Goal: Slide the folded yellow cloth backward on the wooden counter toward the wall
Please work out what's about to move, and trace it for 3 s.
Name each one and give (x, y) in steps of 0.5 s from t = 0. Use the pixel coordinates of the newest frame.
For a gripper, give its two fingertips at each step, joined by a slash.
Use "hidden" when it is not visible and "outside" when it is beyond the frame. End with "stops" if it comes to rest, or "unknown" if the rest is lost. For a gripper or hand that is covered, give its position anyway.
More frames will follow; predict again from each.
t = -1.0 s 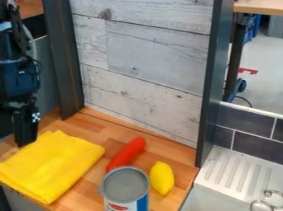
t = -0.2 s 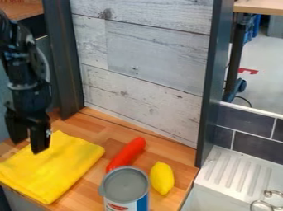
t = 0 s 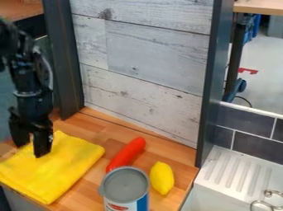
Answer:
folded yellow cloth: (50, 165) (50, 165) (56, 154) (67, 147) (79, 140) (84, 137) (84, 137)
black robot gripper: (22, 145)/(43, 156) (22, 164)/(43, 175) (32, 158)/(52, 166) (44, 151)/(64, 158) (57, 143)/(75, 149) (51, 131)/(71, 138) (34, 115)/(55, 125)

